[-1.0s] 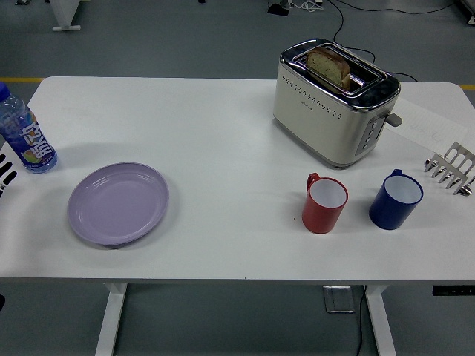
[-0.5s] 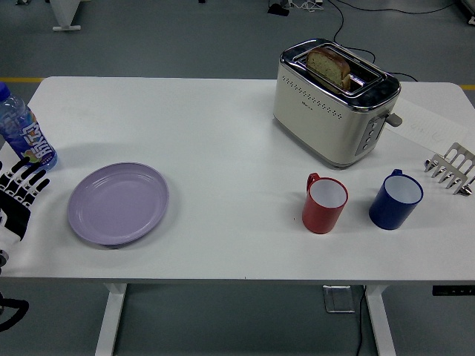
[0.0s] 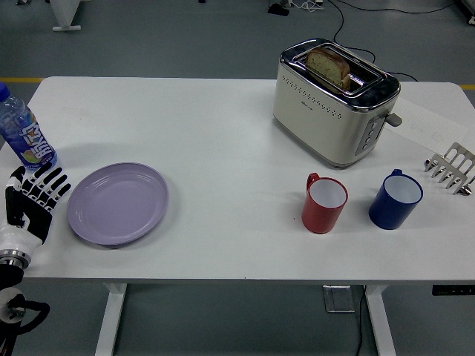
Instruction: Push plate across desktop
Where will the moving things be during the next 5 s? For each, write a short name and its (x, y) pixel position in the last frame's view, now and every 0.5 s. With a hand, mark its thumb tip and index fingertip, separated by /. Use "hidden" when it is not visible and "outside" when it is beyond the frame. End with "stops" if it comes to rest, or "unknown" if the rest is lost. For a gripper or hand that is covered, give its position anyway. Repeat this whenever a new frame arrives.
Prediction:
purple plate: (118, 204) (122, 205) (132, 207) (143, 210) (154, 213) (166, 217) (180, 220) (193, 223) (200, 225) (206, 227) (210, 228)
black and white robot hand: (22, 168)/(50, 164) (39, 171)/(66, 167) (49, 171)/(76, 166) (60, 171)/(88, 165) (74, 168)/(101, 163) (91, 166)/(118, 162) (108, 165)/(135, 162) (124, 165)/(150, 163) (132, 164)/(159, 163) (140, 164)/(167, 163) (144, 160)/(170, 160)

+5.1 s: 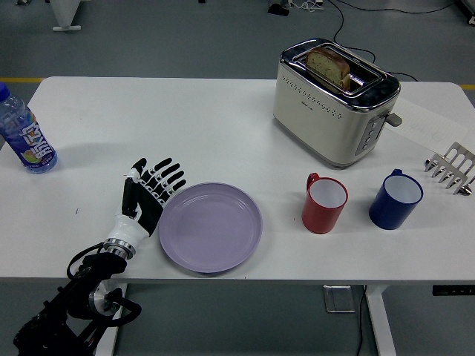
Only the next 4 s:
black and white robot hand: (144, 159)/(171, 159) (129, 140)/(156, 139) (73, 123)/(99, 120) (25, 128)/(53, 124) outside outside outside outside outside

